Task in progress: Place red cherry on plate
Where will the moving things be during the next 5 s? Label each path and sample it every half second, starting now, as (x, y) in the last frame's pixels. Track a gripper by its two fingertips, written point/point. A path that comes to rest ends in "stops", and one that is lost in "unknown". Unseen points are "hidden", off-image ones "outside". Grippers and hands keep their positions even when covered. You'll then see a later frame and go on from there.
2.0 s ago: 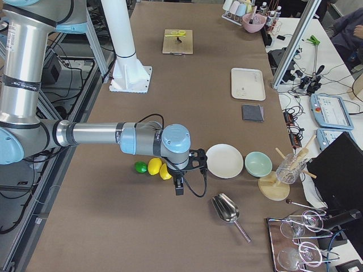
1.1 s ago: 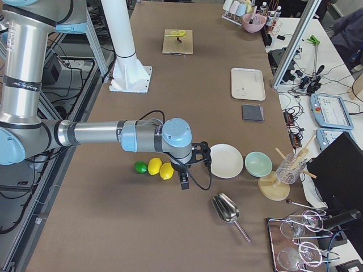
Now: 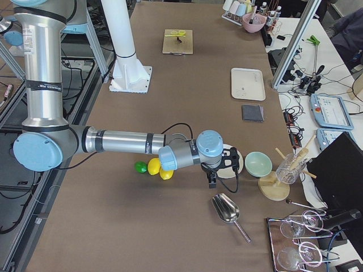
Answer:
round white plate: (224, 161) (224, 161) (224, 161) (222, 160) (222, 155) (224, 131) (223, 106) (211, 81) (202, 78) (199, 79) (200, 81)
robot's right gripper: (210, 163)/(212, 183) (218, 167)/(218, 184) (218, 168)/(217, 182) (218, 169)/(217, 180) (218, 174)/(218, 175) (222, 157)/(222, 158) (218, 115)/(218, 115) (203, 89)/(202, 90) (192, 84)/(192, 84) (195, 88)/(194, 88) (198, 85)/(196, 91)

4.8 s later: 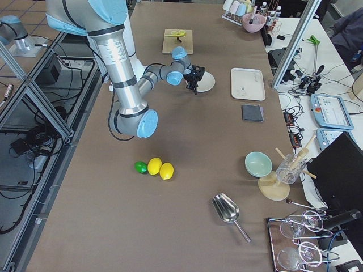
dark red cherry pair: (179, 40) (179, 40) (179, 40) (179, 40) (179, 40) (179, 40) (179, 40) (179, 40) (180, 40) (181, 42) (186, 47)
robot's left gripper: outside outside outside (197, 10)/(196, 12) (190, 25)/(188, 30) (186, 35)/(184, 38) (184, 39)/(183, 42) (182, 40)/(181, 43) (182, 41)/(181, 42) (184, 40)/(183, 41) (189, 44)/(189, 45)
robot's right gripper: (196, 88)/(196, 89) (204, 81)/(200, 92) (220, 93)/(219, 106) (228, 121)/(230, 137) (223, 141)/(227, 159) (221, 144)/(225, 162) (221, 145)/(224, 163) (221, 145)/(224, 163) (221, 145)/(224, 163) (221, 144)/(224, 162) (218, 147)/(221, 166)

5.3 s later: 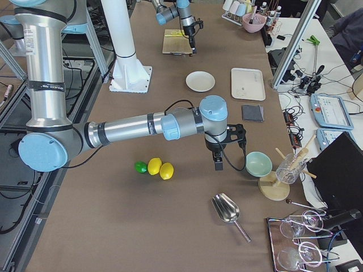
dark red cherry pair: (192, 54) (197, 65) (203, 77) stops
robot's left gripper: (195, 52)/(195, 52) (203, 64)/(203, 65) (206, 68)/(207, 70) (209, 49)/(209, 55) (215, 19)/(214, 27) outside/(215, 1) outside outside outside stops
robot's right gripper: (216, 150)/(219, 168) (212, 153)/(214, 172) (209, 157)/(210, 176) (204, 163)/(204, 182) (202, 168)/(201, 188) (203, 167)/(204, 186) (200, 167)/(201, 186) stops

